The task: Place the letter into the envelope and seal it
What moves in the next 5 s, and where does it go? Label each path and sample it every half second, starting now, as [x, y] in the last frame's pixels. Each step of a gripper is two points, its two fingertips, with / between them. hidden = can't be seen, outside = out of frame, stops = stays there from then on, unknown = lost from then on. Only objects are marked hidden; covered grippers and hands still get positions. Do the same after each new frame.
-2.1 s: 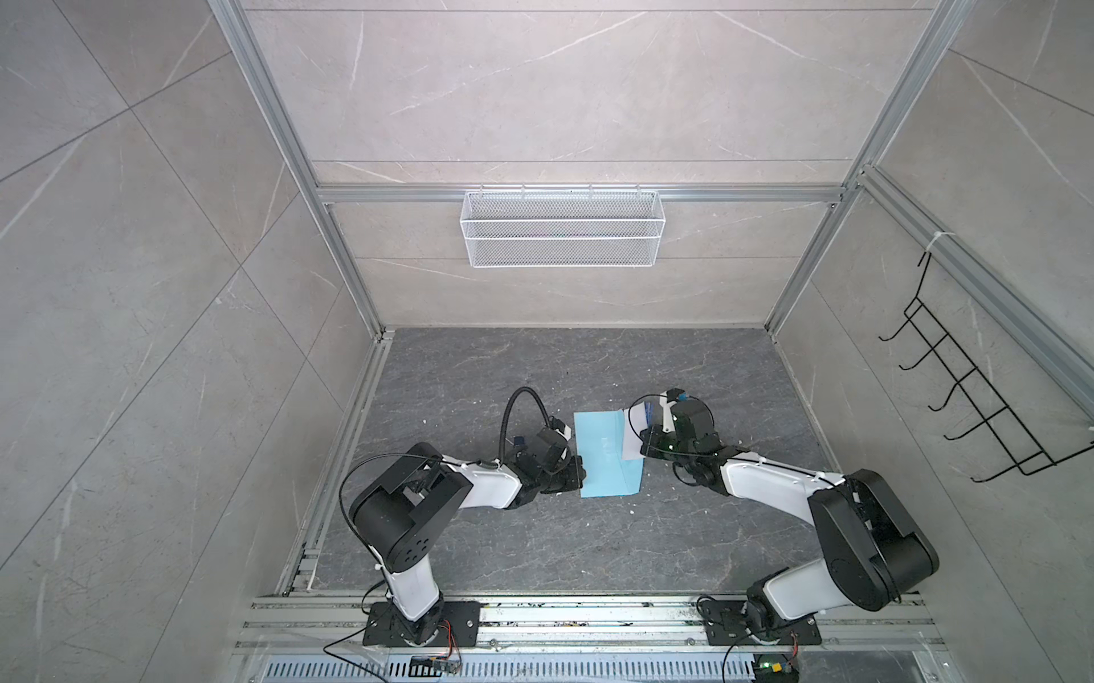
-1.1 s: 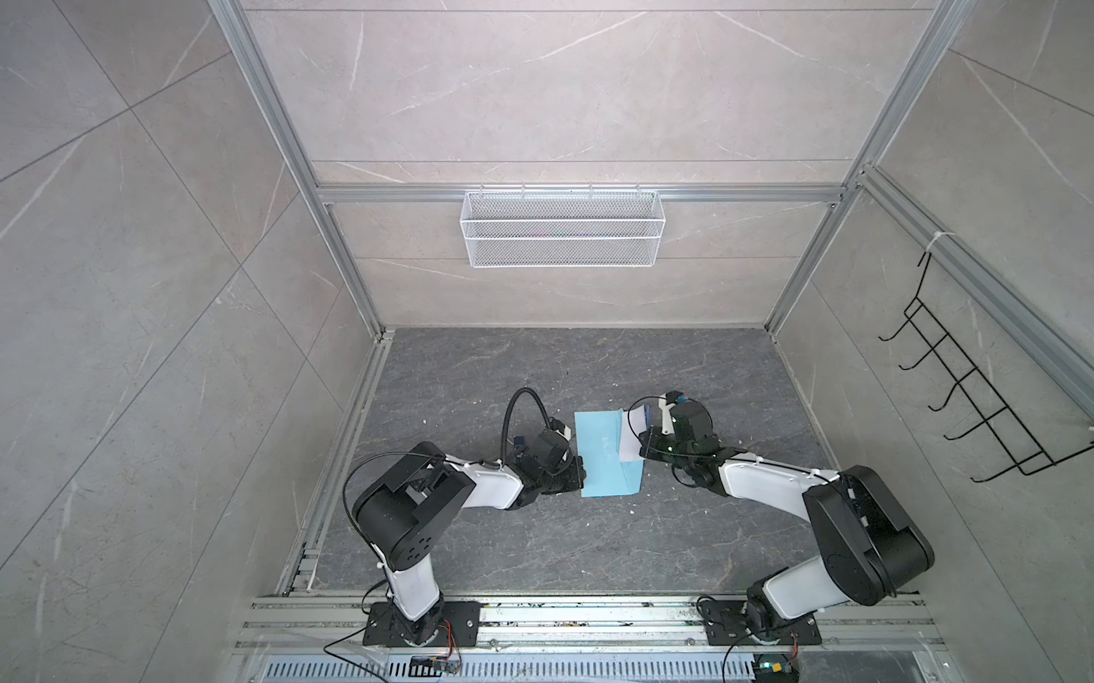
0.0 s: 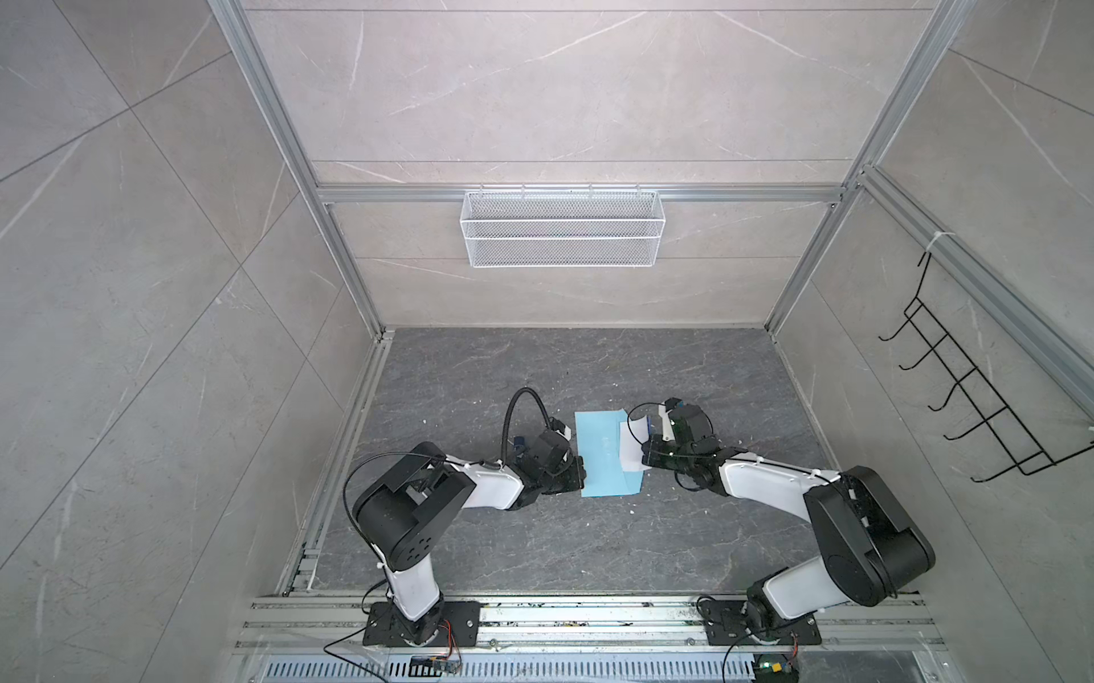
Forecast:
right gripper: [643, 461]/[643, 452] [643, 461]/[643, 452] [641, 461]/[641, 452] [640, 460]/[641, 452] [639, 458]/[641, 451] [634, 459]/[636, 451] [630, 460]/[632, 451] [627, 461]/[629, 452] [625, 461]/[628, 452] [620, 459]/[622, 451] [617, 457]/[618, 450]

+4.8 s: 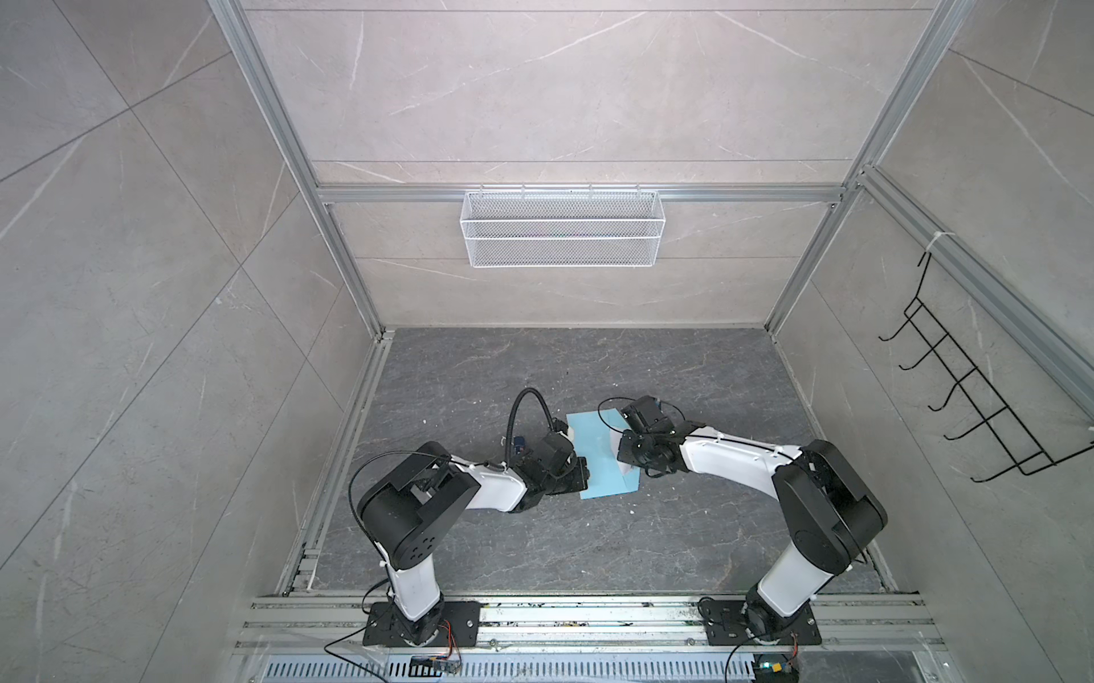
left gripper: [588, 476]/[586, 468] [588, 476]/[586, 468] [578, 460]/[581, 446] [578, 460]/[580, 448] [582, 457]/[584, 445] stops

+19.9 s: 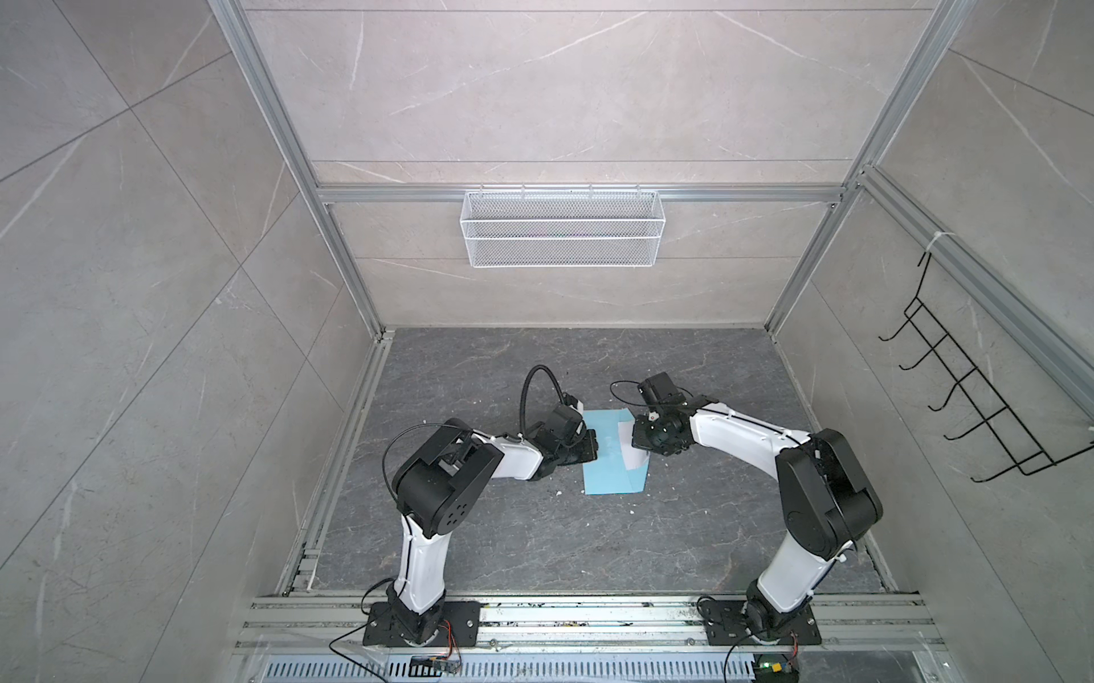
right gripper: [634, 447]/[638, 441] [634, 449]/[638, 442] [628, 450]/[633, 444] [627, 454]/[631, 445] [623, 451]/[627, 444] [622, 449]/[626, 442] [628, 444]/[626, 433] [623, 445]/[621, 434] [617, 447]/[615, 437] [613, 450]/[611, 441] [609, 447]/[605, 439]

